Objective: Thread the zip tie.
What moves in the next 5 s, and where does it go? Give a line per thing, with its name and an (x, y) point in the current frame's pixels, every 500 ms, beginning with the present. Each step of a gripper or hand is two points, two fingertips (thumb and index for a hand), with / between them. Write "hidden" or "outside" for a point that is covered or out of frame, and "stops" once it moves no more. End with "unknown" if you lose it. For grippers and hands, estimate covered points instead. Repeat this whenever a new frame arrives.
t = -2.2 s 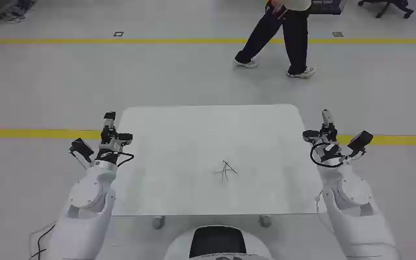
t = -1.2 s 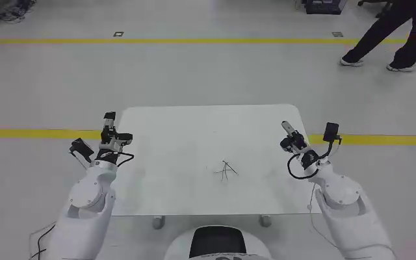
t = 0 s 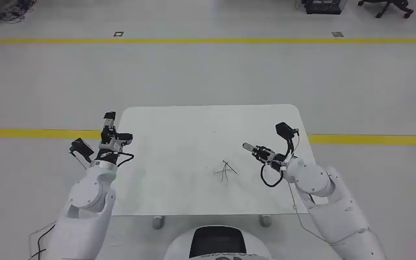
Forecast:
robot's right gripper: (243, 144)/(264, 155) (227, 151)/(255, 154) (222, 153)/(251, 154) (220, 154)/(252, 149) (216, 154)/(248, 149) (213, 156)/(244, 151) (207, 162)/(238, 156) (209, 167)/(240, 160) (209, 170)/(239, 162) stops

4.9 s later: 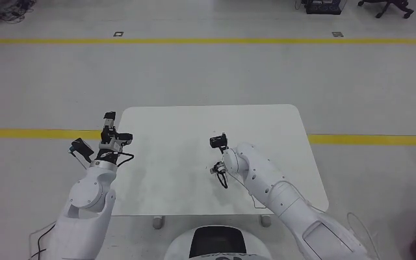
robot's right gripper: (209, 171)/(239, 163) (209, 172)/(238, 164) (209, 172)/(238, 164) (208, 170)/(238, 162) (209, 171)/(239, 163) (209, 171)/(238, 163) (211, 171)/(237, 164) (216, 170)/(233, 165) (220, 169)/(231, 166) (223, 170)/(230, 168) (223, 171)/(229, 169)

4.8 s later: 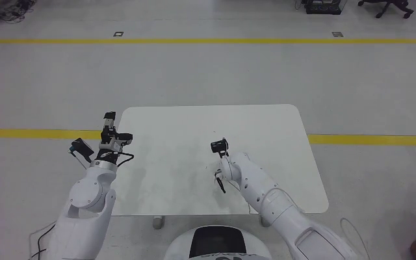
robot's right gripper: (223, 171)/(230, 169) (224, 171)/(228, 170) (225, 171)/(228, 170) (225, 171)/(226, 170) (225, 171)/(225, 170) (222, 169)/(222, 169) stops

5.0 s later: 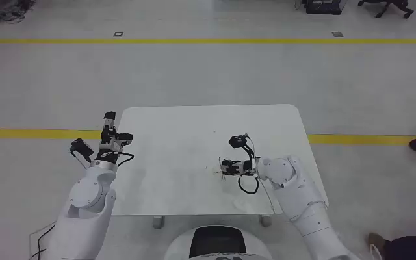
black zip tie: (221, 168) (220, 168) (219, 166) (220, 165) (221, 163) (222, 160) (224, 157) (226, 154) (228, 151) (229, 148) (231, 148)
hand on the left: outside (381, 174)/(378, 179) (320, 167)/(316, 170) outside outside outside outside outside (348, 158)/(346, 164) (365, 99)/(364, 105) (352, 95)/(352, 99)
hand on the right: outside outside (363, 159)/(355, 164) (348, 149)/(339, 152) (342, 145)/(332, 147) (342, 145)/(332, 148) (341, 144)/(332, 148) (340, 147)/(332, 151) (370, 133)/(361, 139) (411, 84)/(398, 91) outside
robot's left gripper: (126, 136)/(111, 113) (126, 136)/(111, 113) (126, 136)/(111, 113) (126, 136)/(111, 113) (135, 140)/(128, 118) (135, 139)/(130, 117) (139, 140)/(138, 120) (143, 142)/(147, 122) (147, 143)/(155, 126) (151, 144)/(162, 128) (158, 144)/(168, 129)
robot's right gripper: (221, 168)/(221, 167) (220, 168)/(220, 168) (219, 165)/(219, 165) (219, 163)/(219, 163) (220, 160)/(220, 160) (221, 158)/(221, 158) (225, 154)/(225, 154) (227, 151)/(227, 152) (228, 149)/(228, 149) (229, 146)/(229, 147) (231, 146)/(231, 146)

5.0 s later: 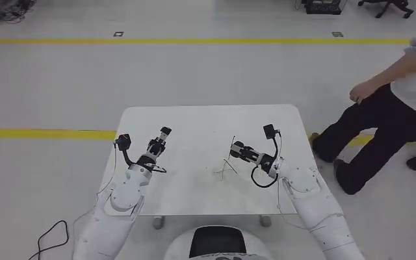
black zip tie: (231, 148) (231, 148) (231, 148) (230, 149) (229, 150) (227, 148) (225, 147) (224, 144) (221, 145) (218, 146) (217, 148)
hand on the left: (352, 95)/(352, 99) (350, 47)/(347, 54) outside outside outside outside outside outside outside outside outside
robot's left gripper: (158, 144)/(168, 129) (158, 144)/(168, 129) (158, 144)/(168, 129) (174, 154)/(186, 139) (185, 157)/(187, 138) (194, 159)/(192, 139) (195, 158)/(192, 137) (200, 159)/(195, 138) (214, 167)/(210, 148) (216, 166)/(213, 149) (216, 163)/(213, 148)
robot's right gripper: (231, 146)/(231, 146) (231, 146)/(231, 146) (231, 146)/(231, 146) (234, 149)/(234, 149) (229, 149)/(229, 149) (227, 146)/(227, 146) (225, 145)/(225, 145) (224, 142)/(224, 142) (221, 142)/(221, 142) (217, 144)/(217, 144) (216, 146)/(216, 146)

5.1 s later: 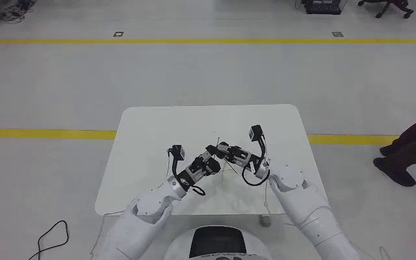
robot's left gripper: (216, 163)/(213, 148) (216, 161)/(213, 146) (219, 159)/(219, 150) (220, 156)/(220, 153) (220, 155)/(220, 154) (219, 154)/(219, 154) (219, 154)/(219, 152) (218, 153)/(218, 153) (218, 153)/(218, 153) (218, 153)/(218, 152) (210, 151)/(210, 151)
robot's right gripper: (216, 146)/(216, 146) (218, 146)/(218, 146) (220, 144)/(220, 144) (221, 144)/(221, 144) (221, 144)/(221, 144) (220, 145)/(220, 145) (220, 145)/(220, 145) (219, 146)/(219, 146) (219, 146)/(219, 146) (221, 141)/(221, 150) (234, 138)/(230, 152)

